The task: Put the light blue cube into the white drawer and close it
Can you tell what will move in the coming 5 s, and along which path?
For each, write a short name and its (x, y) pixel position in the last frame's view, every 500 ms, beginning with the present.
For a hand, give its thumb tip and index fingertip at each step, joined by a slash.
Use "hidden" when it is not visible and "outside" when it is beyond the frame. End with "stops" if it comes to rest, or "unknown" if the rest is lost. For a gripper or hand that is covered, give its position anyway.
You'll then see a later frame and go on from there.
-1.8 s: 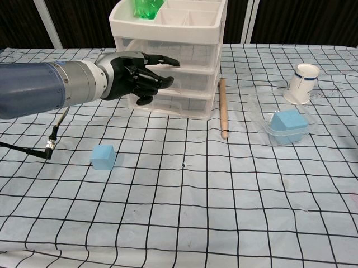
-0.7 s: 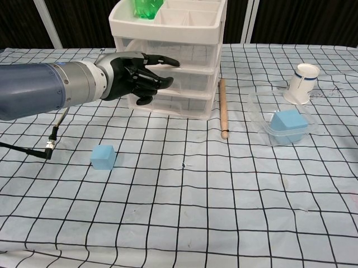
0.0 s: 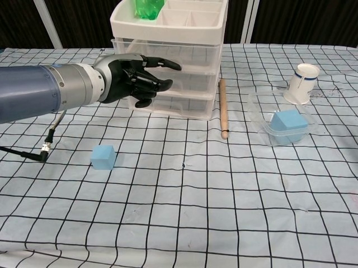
translucent plastic drawer: (168, 51) (167, 54) (166, 55) (166, 55) (166, 55) (165, 56) (161, 64) (160, 65) stops
black and silver robot hand: (172, 82)/(181, 69) (157, 91)/(167, 73) (141, 95)/(153, 70) (121, 78)/(140, 42) (119, 60)/(138, 35) (125, 67)/(139, 56) (119, 73)/(134, 64) (101, 78)/(121, 49) (73, 91)/(98, 47) (28, 130)/(52, 95) (57, 155)/(76, 126)

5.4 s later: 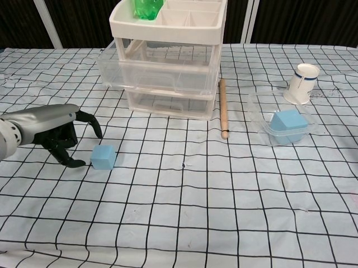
small light blue cube: (103, 157) (107, 153) (99, 125) (104, 63) (141, 35) (149, 56) (149, 71) (149, 71) (149, 71) (152, 66) (155, 60)
translucent plastic drawer: (159, 66) (159, 66) (159, 66) (159, 66) (159, 66) (159, 66) (159, 66) (159, 66) (159, 66) (162, 62) (165, 56)
black and silver robot hand: (85, 164)/(101, 138) (101, 159)/(111, 142) (92, 132)/(104, 112) (97, 71)/(109, 45) (136, 43)/(142, 19) (143, 49)/(150, 26) (130, 71)/(132, 60) (130, 95)/(129, 91) (144, 117)/(144, 113) (156, 111)/(156, 108) (162, 106)/(162, 103)

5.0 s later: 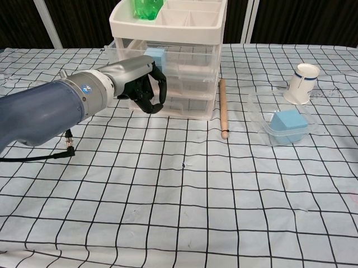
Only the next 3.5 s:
small light blue cube: (155, 60) (159, 54) (162, 49) stops
translucent plastic drawer: (165, 56) (168, 51) (171, 45) stops
black and silver robot hand: (162, 106)/(162, 103) (170, 96)/(169, 93) (172, 92)/(171, 89) (172, 92)/(172, 89) (175, 85)/(174, 82) (167, 86)/(168, 82) (102, 97)/(114, 66) (24, 112)/(48, 39)

